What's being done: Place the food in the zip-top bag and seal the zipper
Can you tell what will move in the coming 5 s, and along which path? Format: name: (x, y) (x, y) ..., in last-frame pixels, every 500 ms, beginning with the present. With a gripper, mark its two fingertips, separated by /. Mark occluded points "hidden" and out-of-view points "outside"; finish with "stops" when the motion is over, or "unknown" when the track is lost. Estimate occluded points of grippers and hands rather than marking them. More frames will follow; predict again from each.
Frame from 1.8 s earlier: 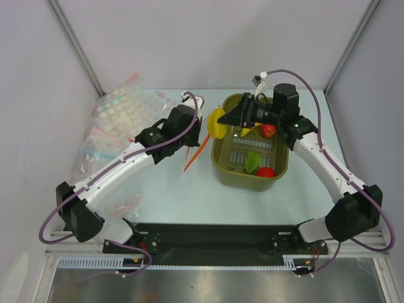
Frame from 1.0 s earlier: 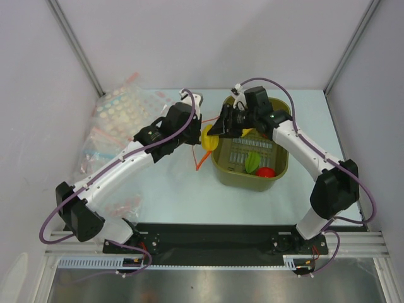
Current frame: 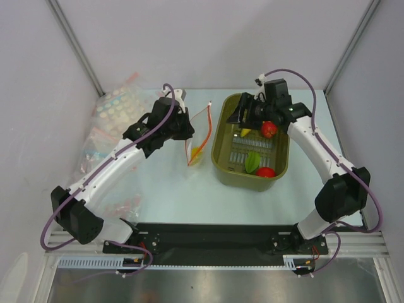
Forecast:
yellow starfruit: (196, 155) (193, 156) (190, 156) (189, 156) (194, 155) (200, 156) (200, 159) (191, 154) (202, 159) (202, 161) (205, 164)
green starfruit: (252, 162) (252, 163) (252, 163) (253, 153) (239, 131) (217, 117) (208, 125) (200, 147) (206, 143) (207, 146) (209, 149)
clear zip-top bag with orange zipper: (198, 139) (195, 140) (191, 141) (191, 140) (196, 139) (203, 140) (204, 143) (202, 139) (207, 134) (208, 137) (209, 139)
robot's left gripper: (193, 130)/(193, 130) (185, 128)/(185, 128) (184, 130)/(184, 130) (185, 131)/(185, 131) (195, 135)/(195, 135) (202, 129)/(202, 129) (204, 128)/(204, 128) (204, 120)/(204, 120) (203, 121)/(203, 121) (204, 122)/(204, 122) (209, 125)/(209, 125)
robot's right gripper: (227, 122)/(239, 126) (247, 156)/(266, 159) (246, 165)/(264, 168) (248, 159)/(260, 161) (238, 127)/(249, 127) (207, 125)/(217, 123) (205, 128)/(216, 126) (202, 137)/(218, 132) (236, 108)/(250, 108) (256, 118)/(270, 123) (259, 127)/(276, 132)

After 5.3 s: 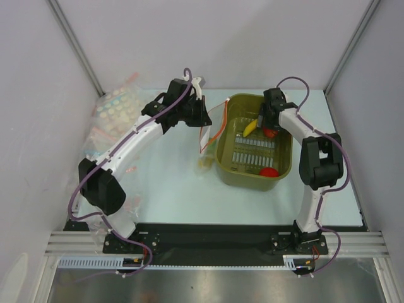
yellow starfruit: (205, 162) (205, 163) (202, 165) (203, 163) (201, 161) (199, 159) (200, 160) (194, 162) (191, 164) (192, 165) (194, 168)
small red fruit: (270, 130) (266, 128) (249, 119) (226, 119) (217, 125) (213, 137) (207, 147) (203, 150) (201, 153) (202, 155) (204, 156)
yellow banana: (257, 124) (258, 124) (259, 125) (259, 125) (259, 125) (259, 125) (259, 125) (259, 125) (258, 124) (258, 123) (246, 107)
clear zip-top bag with orange zipper: (211, 137) (211, 137) (209, 138) (209, 137) (208, 139) (210, 138) (209, 135) (206, 139) (205, 142) stops
robot's left gripper: (211, 123)/(211, 123) (210, 125)/(210, 125) (209, 123)/(209, 123) (211, 125)/(211, 125) (209, 123)/(209, 123) (213, 119)/(213, 119) (206, 119)/(206, 119) (204, 122)/(204, 122) (202, 127)/(202, 127) (202, 127)/(202, 127) (205, 128)/(205, 128)
robot's right gripper: (264, 127)/(281, 131) (264, 129)/(278, 132) (247, 114)/(261, 116) (220, 115)/(231, 112) (214, 128)/(226, 126) (209, 130)/(228, 128) (255, 106)/(270, 113) (253, 119)/(266, 130) (252, 118)/(263, 129) (254, 122)/(260, 126) (245, 103)/(251, 106)

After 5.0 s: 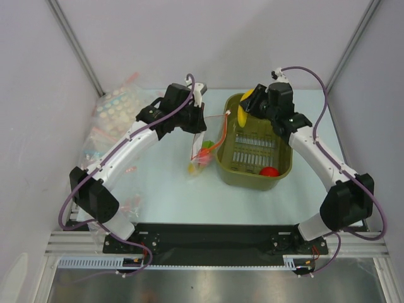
yellow starfruit: (194, 168) (196, 167) (196, 163) (195, 162) (193, 156) (193, 155) (186, 144) (190, 159) (185, 157) (186, 162) (185, 157)
green starfruit: (207, 148) (210, 146) (210, 144) (211, 143) (211, 139) (210, 137) (208, 130) (208, 140) (204, 140) (203, 143) (203, 138)
small red fruit: (204, 157) (207, 155) (208, 151) (208, 151) (209, 147) (208, 146) (202, 139) (204, 147) (201, 148) (202, 151) (201, 147)
yellow banana: (245, 105) (224, 104) (216, 115) (218, 107) (217, 108) (217, 120) (209, 136) (210, 139) stops
clear zip-top bag with orange zipper: (206, 144) (208, 144) (208, 141) (208, 140) (207, 134) (207, 132) (204, 129) (204, 137) (201, 137) stops
robot's left gripper: (206, 128)/(206, 128) (209, 127)/(209, 127) (211, 120)/(211, 120) (213, 121)/(213, 121) (213, 115)/(213, 115) (211, 112)/(211, 112) (211, 113)/(211, 113) (207, 118)/(207, 118) (203, 121)/(203, 121) stops
robot's right gripper: (242, 103)/(248, 106) (221, 104)/(227, 104) (213, 120)/(219, 119) (213, 111)/(219, 109) (211, 114)/(217, 111) (212, 128)/(218, 124) (199, 147)/(212, 134) (235, 108)/(249, 105) (272, 126)/(287, 131) (277, 139)/(285, 142) (224, 139)/(229, 140)

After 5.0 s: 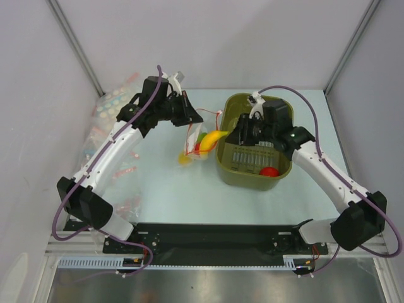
yellow starfruit: (185, 158) (188, 151) (205, 158) (185, 160) (168, 160) (179, 164) (167, 166) (171, 167) (178, 168) stops
green starfruit: (203, 139) (206, 133) (213, 128) (202, 137) (187, 141) (194, 140) (186, 145) (191, 146) (198, 147) (197, 146) (193, 142)
small red fruit: (201, 148) (204, 140) (211, 137) (194, 143) (181, 146) (187, 147) (182, 151) (185, 152) (190, 153) (191, 151) (191, 149)
yellow banana: (210, 141) (208, 133) (205, 134) (193, 140) (190, 149) (197, 149) (189, 153) (194, 154) (200, 156) (200, 155) (197, 151)
red apple: (270, 174) (270, 174) (270, 174) (270, 174) (270, 174) (270, 174) (270, 174) (272, 174) (272, 174) (267, 168) (255, 154)
clear zip-top bag with orange zipper: (200, 138) (202, 129) (206, 129) (194, 136) (185, 141) (190, 141) (185, 145) (188, 146) (193, 146) (192, 145) (189, 142)
olive green plastic bin: (254, 141) (254, 141) (254, 141) (254, 141) (254, 141) (254, 141) (255, 141) (256, 142) (256, 142) (252, 140) (241, 134)
robot's left gripper: (202, 120)/(202, 120) (203, 111)/(203, 111) (198, 111)/(198, 111) (181, 115)/(181, 115) (181, 121)/(181, 121) (180, 122)/(180, 122) (181, 125)/(181, 125) (184, 126)/(184, 126) (187, 126)/(187, 126) stops
robot's right gripper: (226, 140)/(231, 140) (213, 136)/(218, 136) (217, 124)/(217, 124) (212, 133)/(214, 133) (247, 123)/(263, 129) (279, 129)/(298, 138) (270, 151)/(289, 160) (268, 157)/(286, 164) (285, 147)/(306, 156) (286, 170)/(289, 171) (274, 153)/(275, 154)

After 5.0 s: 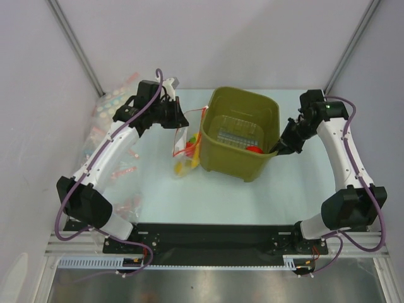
yellow starfruit: (181, 167) (178, 166) (177, 165) (177, 165) (177, 166) (177, 166) (178, 166) (181, 162) (182, 161) (179, 152) (191, 169)
green starfruit: (193, 142) (191, 142) (191, 142) (191, 142) (192, 143) (192, 143) (193, 142) (196, 138) (199, 140) (197, 135) (203, 144)
small red fruit: (191, 149) (187, 148) (186, 148) (186, 148) (187, 148) (189, 149) (189, 149) (192, 144) (194, 144) (192, 139) (199, 148)
yellow banana: (197, 151) (196, 150) (197, 151) (198, 151) (198, 152) (198, 153) (198, 153) (201, 147) (205, 149) (200, 143) (206, 157)
red apple: (254, 153) (263, 138) (260, 161) (256, 167) (257, 158) (256, 148) (255, 144) (248, 128) (224, 116) (200, 136) (201, 143)
clear zip-top bag with orange zipper: (189, 142) (188, 141) (189, 141) (189, 141) (189, 142) (189, 143) (190, 143) (193, 138) (195, 139) (192, 134) (199, 144)
olive green plastic bin: (240, 133) (248, 138) (266, 143) (268, 146) (268, 146) (268, 146) (266, 143) stops
robot's left gripper: (188, 124)/(188, 124) (185, 123)/(185, 123) (184, 123)/(184, 123) (185, 123)/(185, 123) (186, 125)/(186, 125) (188, 127)/(188, 127) (189, 126)/(189, 126) (191, 119)/(191, 119) (195, 121)/(195, 121) (197, 117)/(197, 117) (195, 121)/(195, 121)
robot's right gripper: (272, 153)/(273, 153) (277, 149)/(279, 150) (300, 171)/(303, 172) (293, 159)/(311, 165) (254, 153)/(277, 156) (251, 157)/(267, 159) (250, 146)/(264, 148) (241, 128)/(257, 128) (215, 120)/(227, 116) (188, 141)/(200, 136) (193, 141)/(210, 136)

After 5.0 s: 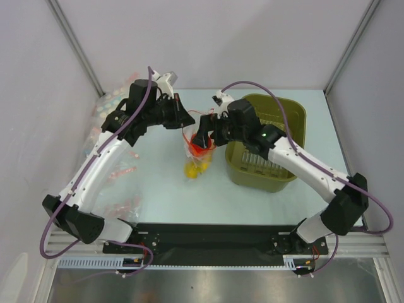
yellow starfruit: (191, 169) (185, 172) (187, 173) (193, 177) (191, 179) (196, 177) (194, 187) (194, 189) (195, 199) (192, 201) (192, 203)
green starfruit: (203, 144) (203, 149) (203, 150) (208, 154) (210, 158) (212, 155) (211, 162) (212, 164) (214, 173) (213, 174) (214, 177)
small red fruit: (199, 148) hidden hidden (203, 156) (203, 161) (205, 159) (204, 167) (206, 171) (207, 179) (206, 180) (206, 182)
yellow banana: (206, 157) (207, 158) (209, 158) (216, 161) (213, 165) (215, 161) (216, 169) (217, 172) (219, 180) (219, 182) (219, 185)
red apple: (201, 143) (198, 152) (197, 156) (198, 168) (193, 170) (197, 168) (198, 178) (198, 182) (200, 191) (198, 194) (198, 196)
clear zip-top bag with orange zipper: (199, 144) (197, 147) (197, 147) (201, 150) (200, 155) (202, 153) (201, 162) (202, 164) (203, 171) (202, 173) (202, 175)
robot's left gripper: (195, 121)/(195, 121) (194, 125)/(194, 125) (193, 124)/(193, 124) (198, 131)/(198, 131) (201, 141)/(208, 142) (201, 144)/(212, 150) (202, 151)/(202, 151) (209, 158)/(209, 158) (210, 162)/(210, 162) (208, 167)/(208, 167) (208, 168)/(208, 168)
robot's right gripper: (193, 141)/(210, 136) (213, 142)/(230, 142) (212, 146)/(213, 146) (207, 141)/(209, 142) (206, 140)/(206, 140) (204, 138)/(204, 138) (202, 132)/(210, 134) (232, 132)/(241, 127) (229, 144)/(235, 132) (227, 149)/(229, 135) (227, 145)/(227, 138)

